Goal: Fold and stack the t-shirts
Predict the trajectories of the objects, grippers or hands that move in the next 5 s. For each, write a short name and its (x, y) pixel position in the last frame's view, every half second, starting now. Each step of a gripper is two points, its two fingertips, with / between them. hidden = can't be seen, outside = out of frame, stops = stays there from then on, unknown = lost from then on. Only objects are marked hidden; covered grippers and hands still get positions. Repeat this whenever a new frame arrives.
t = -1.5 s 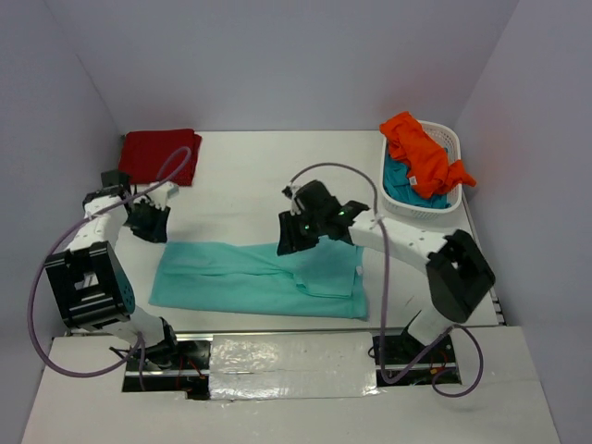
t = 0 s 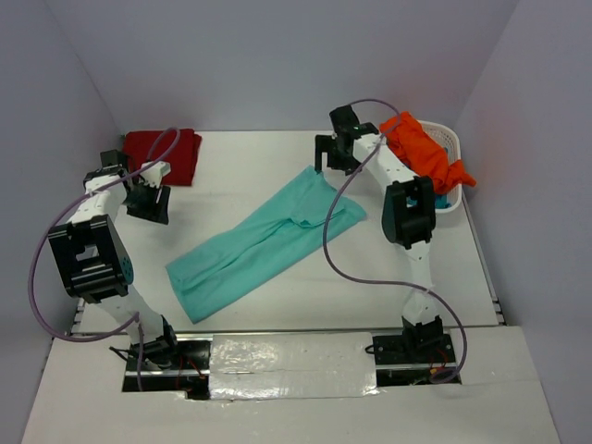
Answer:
mint green t-shirt: (263, 243) (260, 240) (257, 237) (254, 233) (266, 218) (266, 217) (266, 217) (267, 218) (274, 221) (282, 225) (287, 228)
orange t-shirt: (424, 156) (421, 152) (419, 148) (416, 147) (416, 147) (427, 149) (432, 151) stops
white laundry basket: (421, 169) (418, 166) (415, 162) (410, 159) (407, 159) (424, 163) (432, 165) (438, 166) stops
dark teal t-shirt: (415, 175) (413, 171) (410, 167) (404, 163) (402, 163) (419, 168) (426, 170) (432, 171) stops
robot's left gripper: (152, 218)/(168, 222) (161, 229)/(177, 234) (162, 234)/(177, 239) (164, 227)/(179, 232) (170, 226)/(184, 231) (174, 225)/(188, 231) (194, 225)/(202, 241) (185, 245)/(198, 262) (193, 246)/(199, 255) (253, 262)/(250, 276) (253, 306)/(236, 322)
robot's right gripper: (319, 172)/(345, 173) (341, 225)/(350, 231) (335, 201)/(337, 203) (318, 184)/(320, 186) (313, 158)/(328, 166) (334, 179)/(356, 189) (325, 204)/(351, 208) (264, 287)/(280, 291) (259, 300)/(259, 300) (307, 310)/(307, 310) (309, 310)/(325, 312)

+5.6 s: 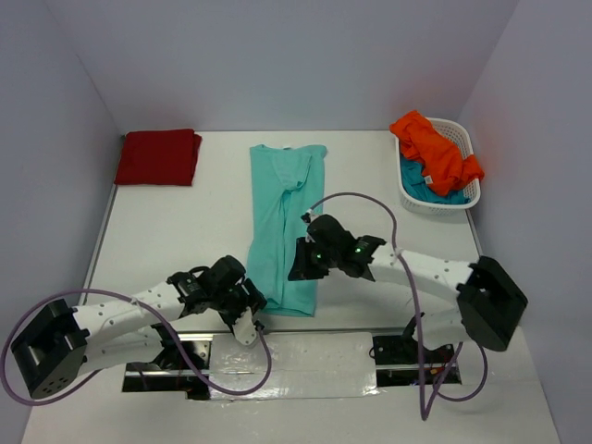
mint green t-shirt: (287, 228) (285, 232) (284, 232) (284, 232) (284, 232) (285, 218) (286, 198) (288, 185) (289, 180) stops
robot's left gripper: (262, 297)/(248, 315) (256, 304)/(255, 305) (254, 307)/(241, 323) (251, 297)/(238, 314) (254, 309)/(252, 311) (259, 257)/(259, 257) (257, 204)/(257, 204) (263, 183)/(263, 183) (259, 175)/(262, 179) (243, 144)/(253, 151) (243, 151)/(252, 157)
robot's right gripper: (289, 278)/(291, 277) (270, 285)/(270, 285) (275, 293)/(275, 293) (290, 293)/(304, 290) (296, 311)/(310, 312) (311, 269)/(311, 269) (313, 210)/(313, 210) (316, 187)/(316, 187) (314, 175)/(324, 180) (319, 172)/(319, 172) (292, 199)/(292, 199)

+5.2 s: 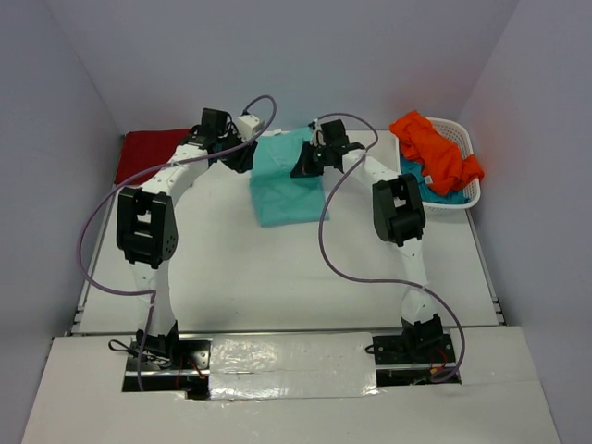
mint green t-shirt: (288, 179) (287, 179) (286, 178) (286, 178) (286, 178) (287, 178) (290, 192) (292, 222) (292, 228) stops
robot's left gripper: (246, 162)/(254, 168) (256, 194)/(261, 200) (250, 232)/(257, 235) (255, 222)/(261, 224) (258, 224)/(264, 225) (263, 224)/(263, 224) (249, 233)/(249, 233) (232, 268)/(234, 279) (257, 256)/(249, 285) (262, 268)/(256, 285) (261, 279)/(261, 279)
robot's right gripper: (292, 177)/(292, 177) (310, 164)/(310, 164) (326, 188)/(335, 192) (320, 212)/(329, 215) (320, 213)/(327, 216) (324, 216)/(324, 216) (328, 233)/(328, 233) (328, 268)/(328, 268) (327, 277)/(338, 281) (326, 277)/(335, 281) (330, 280)/(330, 280)

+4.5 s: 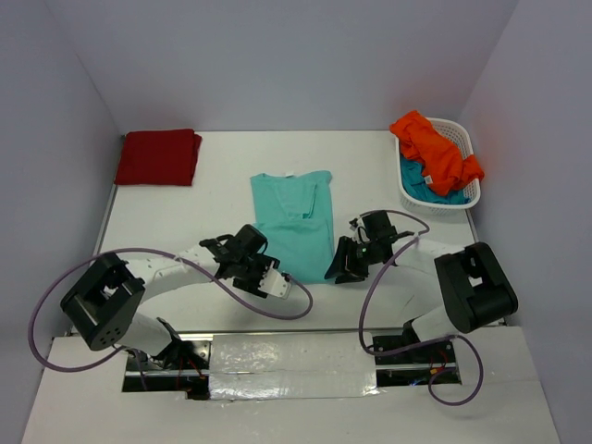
mint green t-shirt: (292, 228) (292, 229) (297, 245) (295, 260) (294, 257) (292, 244) (291, 240) (289, 240) (290, 243) stops
robot's left gripper: (262, 268)/(256, 285) (261, 279)/(261, 279) (253, 284)/(253, 284) (259, 253)/(259, 253) (257, 231)/(257, 231) (253, 229)/(253, 229) (241, 232)/(246, 235) (239, 205)/(248, 210) (250, 226)/(258, 232) (245, 214)/(254, 218) (252, 215)/(259, 217)
robot's right gripper: (326, 277)/(335, 281) (330, 280)/(330, 280) (336, 293)/(336, 293) (338, 270)/(338, 270) (331, 233)/(331, 233) (318, 206)/(319, 207) (317, 200)/(325, 203) (329, 243)/(338, 246) (322, 267)/(330, 270) (318, 216)/(328, 218) (322, 226)/(323, 226)

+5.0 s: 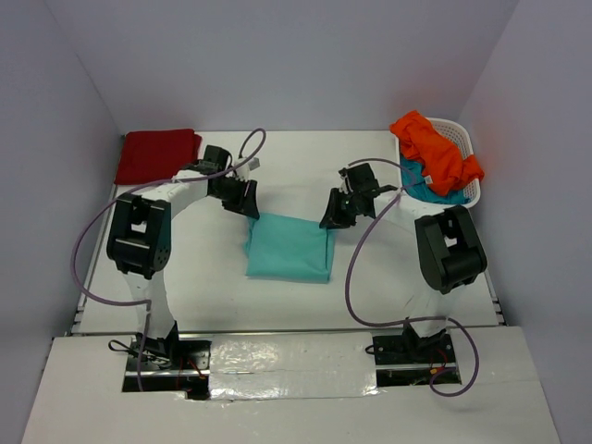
mint green t-shirt: (290, 247) (293, 244) (299, 238) (302, 236) (302, 236) (301, 236) (300, 235) (289, 221) (246, 158) (199, 142) (167, 137)
robot's left gripper: (251, 215)/(259, 217) (258, 213)/(258, 213) (270, 202)/(270, 202) (252, 179)/(273, 187) (253, 224)/(273, 227) (264, 232)/(283, 234) (283, 239)/(284, 239) (266, 221)/(266, 221) (235, 148)/(236, 148) (186, 132)/(187, 133) (147, 131)/(147, 131)
robot's right gripper: (321, 226)/(324, 226) (323, 216)/(323, 216) (333, 209)/(333, 209) (338, 203)/(352, 207) (337, 233)/(350, 239) (329, 233)/(341, 239) (325, 230)/(336, 237) (334, 223)/(346, 230) (342, 208)/(357, 213) (344, 214)/(359, 218) (344, 216)/(359, 221)

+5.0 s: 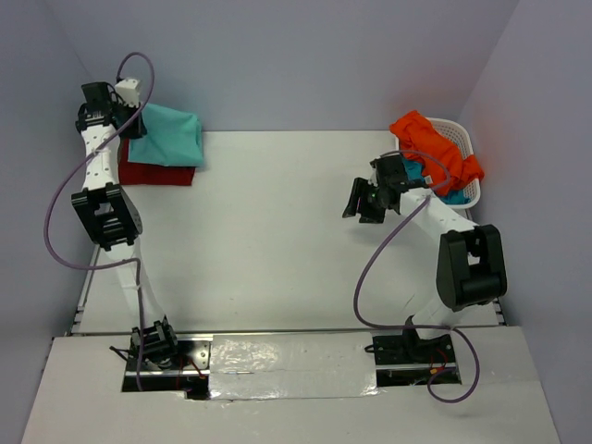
orange t-shirt: (435, 153) (435, 153) (435, 153) (435, 153) (434, 154) (436, 156) (435, 159) (415, 163) (364, 173) (313, 182) (279, 198)
robot's left gripper: (145, 131)/(145, 131) (135, 143)/(154, 144) (116, 118)/(144, 120) (204, 136)/(226, 150) (202, 161)/(223, 175) (202, 161)/(223, 174) (200, 168)/(221, 181) (200, 167)/(221, 181) (194, 152)/(217, 167) (173, 142)/(198, 154) (174, 162)/(195, 172)
robot's right gripper: (344, 216)/(359, 220) (341, 213)/(356, 217) (340, 211)/(356, 215) (405, 117)/(429, 126) (424, 171)/(435, 174) (442, 143)/(460, 149) (423, 160)/(435, 164) (444, 155)/(444, 155) (497, 89)/(497, 89) (363, 92)/(363, 92) (307, 165)/(331, 169)

